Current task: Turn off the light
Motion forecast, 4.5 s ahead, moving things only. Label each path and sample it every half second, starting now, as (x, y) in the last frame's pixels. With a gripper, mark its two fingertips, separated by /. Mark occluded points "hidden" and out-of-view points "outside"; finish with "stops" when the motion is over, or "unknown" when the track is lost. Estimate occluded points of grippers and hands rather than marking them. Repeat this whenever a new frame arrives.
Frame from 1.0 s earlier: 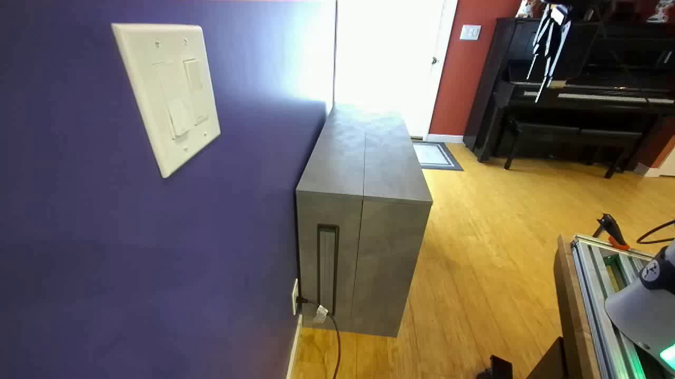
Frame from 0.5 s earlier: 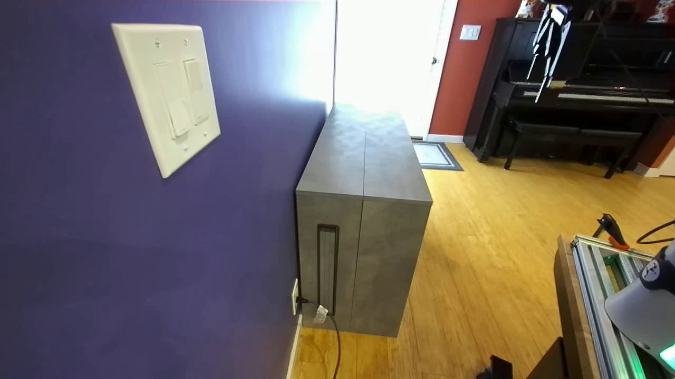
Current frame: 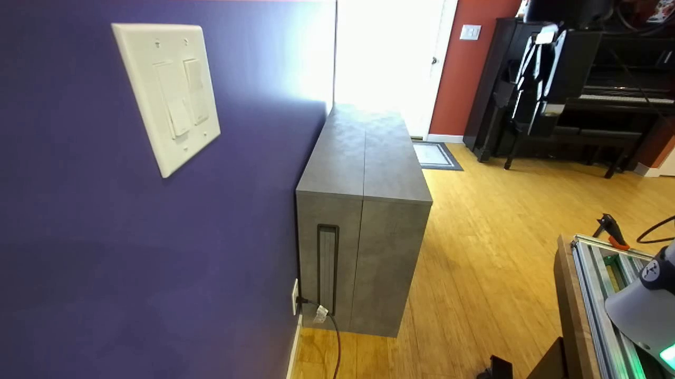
gripper: (521, 118)/(536, 134) (455, 145)/(451, 141) (355, 145)/(333, 131) (259, 137)/(256, 134) (242, 137)/(241, 136) (226, 132)/(226, 131) (186, 124)/(186, 123) (191, 133)/(190, 132) (261, 113)/(260, 112) (337, 78)/(319, 67)

